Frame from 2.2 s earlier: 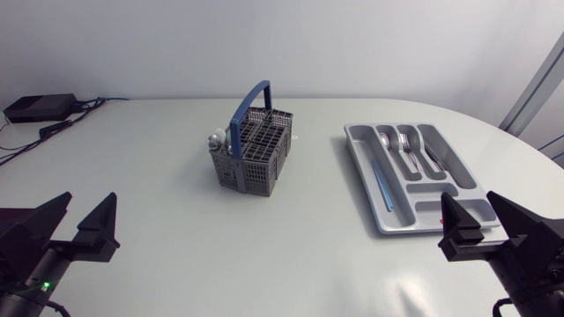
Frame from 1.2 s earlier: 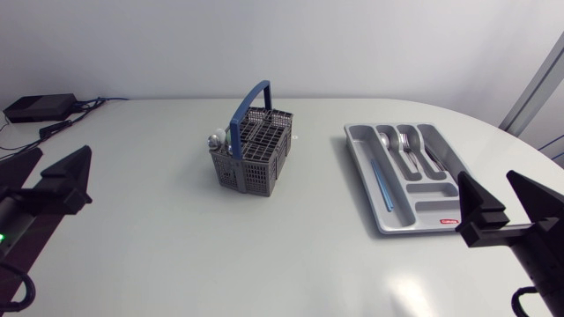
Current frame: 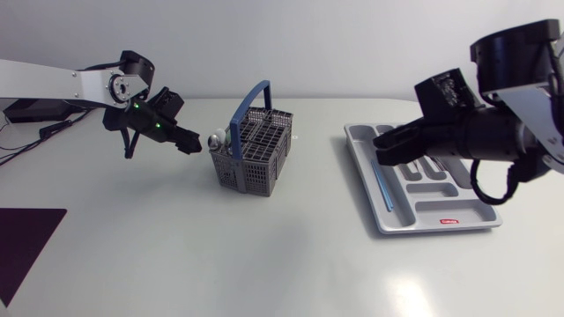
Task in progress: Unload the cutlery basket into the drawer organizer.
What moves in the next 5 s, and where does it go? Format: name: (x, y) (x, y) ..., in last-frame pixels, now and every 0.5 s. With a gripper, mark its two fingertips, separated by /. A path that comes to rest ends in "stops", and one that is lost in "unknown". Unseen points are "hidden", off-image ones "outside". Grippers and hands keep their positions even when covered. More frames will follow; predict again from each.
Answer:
gray cutlery basket with blue handle: (253, 148) (259, 153) (266, 157) (272, 162) (273, 166) (274, 165) (273, 165) (262, 181) (254, 194) stops
metal teaspoon: (220, 156) (236, 166) (253, 176) (269, 186) (283, 190) (285, 189) (295, 189) (297, 204) (296, 217) stops
white plastic spoon: (225, 153) (238, 163) (252, 172) (265, 181) (279, 186) (280, 185) (288, 185) (289, 203) (288, 217) stops
green plastic spoon: (231, 154) (244, 161) (257, 169) (271, 176) (282, 180) (283, 179) (291, 179) (291, 196) (290, 210) stops
robot's left gripper: (181, 144)/(202, 154) (198, 156)/(206, 160) (217, 158)/(223, 163) (249, 183)/(255, 190) (209, 153)/(215, 162) (193, 136)/(204, 152) (192, 139)/(204, 157) (190, 139)/(202, 160) (188, 149)/(199, 171) (190, 151)/(201, 176) (197, 168)/(207, 198)
robot's right gripper: (372, 145)/(391, 137) (326, 139)/(326, 138) (289, 134)/(289, 134) (291, 137)/(291, 137) (299, 98)/(321, 90) (277, 128)/(298, 109) (287, 130)/(290, 126) (287, 152)/(289, 148) (270, 159)/(271, 153) (275, 143)/(283, 110) (326, 153)/(355, 117)

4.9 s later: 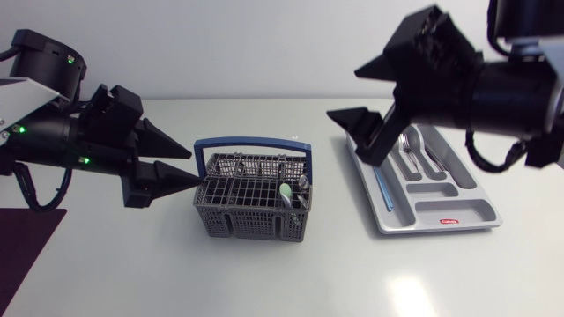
metal teaspoon: (295, 214) (295, 214) (295, 214) (296, 212) (297, 207) (297, 204) (297, 204) (297, 204) (296, 202) (300, 186) (306, 164)
robot's left gripper: (193, 163)/(203, 191) (204, 180)/(213, 213) (203, 187)/(212, 219) (204, 185)/(213, 217) (206, 186)/(215, 219) (205, 189)/(214, 222) (207, 188)/(216, 222) (206, 190)/(215, 224) (208, 191)/(217, 225) (210, 192)/(219, 227) (233, 183)/(242, 225)
robot's right gripper: (324, 120)/(354, 79) (315, 202)/(324, 189) (299, 231)/(300, 230) (301, 220)/(301, 220) (300, 211)/(301, 210) (311, 202)/(326, 182) (301, 207)/(321, 183) (302, 196)/(310, 187) (306, 188)/(306, 187) (308, 172)/(308, 172) (321, 139)/(321, 139)

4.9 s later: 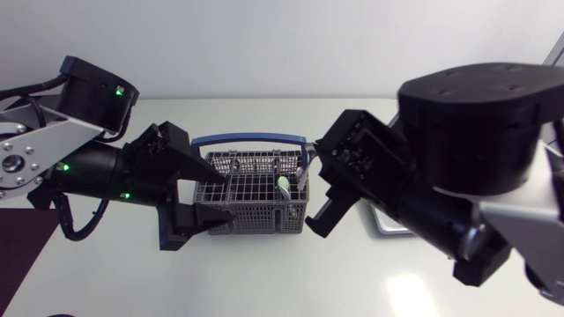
metal teaspoon: (307, 164) (302, 167) (286, 179) (287, 177) (288, 176) (288, 176) (288, 135) (283, 86) (285, 80) (283, 77) (278, 77)
robot's left gripper: (225, 187)/(234, 229) (264, 173)/(269, 215) (286, 181)/(291, 211) (287, 189)/(289, 202) (289, 197)/(290, 202) (289, 201)/(289, 202) (289, 158)/(289, 158) (290, 108)/(290, 108) (296, 102)/(296, 102) (289, 98)/(289, 98) (281, 97)/(282, 97)
robot's right gripper: (317, 145)/(317, 145) (317, 144)/(317, 144) (297, 156)/(297, 156) (301, 152)/(301, 152) (301, 153)/(301, 153) (301, 153)/(302, 151) (307, 136)/(340, 95) (308, 139)/(336, 121) (294, 102)/(315, 94) (290, 108)/(306, 103) (295, 107)/(316, 102)

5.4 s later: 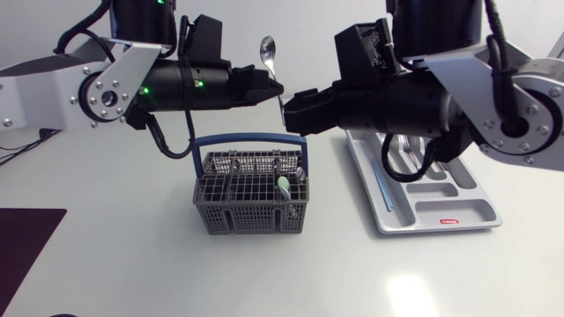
metal teaspoon: (275, 77) (276, 78) (277, 79) (277, 82) (308, 102) (369, 133) (404, 161) (438, 189) (449, 210) (443, 215) (439, 216)
robot's left gripper: (284, 97)/(284, 97) (286, 97)/(286, 97) (288, 100)/(288, 100) (287, 101)/(288, 101) (269, 103)/(300, 99) (262, 108)/(296, 114) (261, 111)/(295, 121) (262, 114)/(296, 126) (263, 114)/(295, 129) (268, 125)/(300, 140) (262, 135)/(290, 159)
robot's right gripper: (282, 110)/(306, 104) (276, 110)/(294, 106) (278, 110)/(282, 108) (279, 109)/(281, 108) (298, 121)/(300, 120) (396, 150)/(396, 150) (457, 196)/(457, 196) (462, 209)/(462, 209) (464, 213)/(464, 213) (456, 214)/(457, 206) (472, 201)/(486, 165)

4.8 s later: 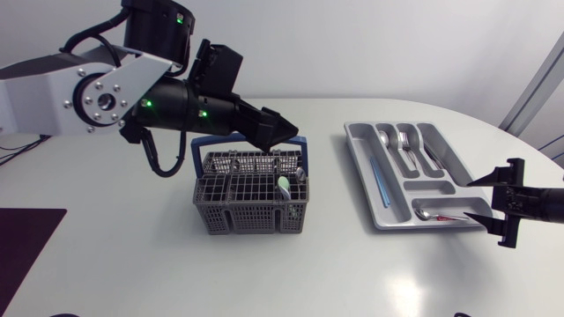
white plastic spoon: (287, 207) (287, 207) (287, 207) hidden hidden hidden hidden (316, 110) (328, 137) (347, 151) (366, 160)
robot's left gripper: (268, 126)/(299, 142) (256, 144)/(273, 183) (280, 171)/(278, 222) (292, 186)/(284, 215) (288, 190)/(284, 200) (285, 193)/(285, 194) (281, 171)/(281, 171) (293, 106)/(293, 106) (308, 126)/(308, 126) (337, 131)/(337, 131) (341, 148)/(341, 148)
robot's right gripper: (462, 216)/(466, 188) (461, 197)/(480, 158) (411, 237)/(423, 195) (408, 238)/(421, 197) (406, 240)/(418, 200) (404, 245)/(416, 205) (400, 246)/(413, 203) (392, 209)/(418, 168) (379, 170)/(418, 139) (358, 174)/(390, 149) (354, 164)/(375, 146)

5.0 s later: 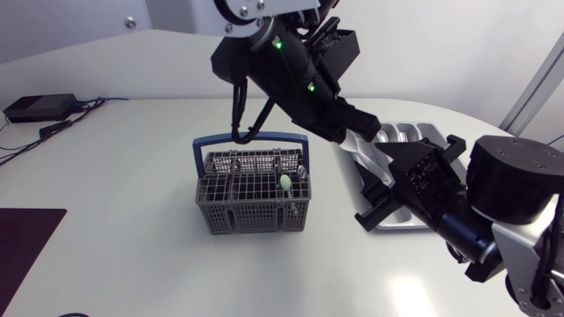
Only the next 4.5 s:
white plastic spoon: (366, 160) (367, 161) (369, 163) (391, 173) (432, 188) (452, 190) (457, 194) (449, 206) stops
robot's left gripper: (341, 148)/(341, 148) (342, 149)/(342, 149) (343, 150)/(343, 150) (324, 141)/(359, 158) (292, 122)/(328, 147) (279, 145)/(306, 178) (267, 147)/(288, 183) (267, 163)/(278, 201) (276, 165)/(289, 200) (272, 171)/(296, 198)
robot's right gripper: (354, 164)/(375, 146) (359, 160)/(369, 152) (361, 162)/(365, 158) (367, 173)/(372, 168) (419, 197)/(422, 192) (443, 187)/(444, 183) (449, 204)/(449, 200) (447, 212)/(446, 207) (451, 215)/(446, 189) (457, 221)/(457, 185)

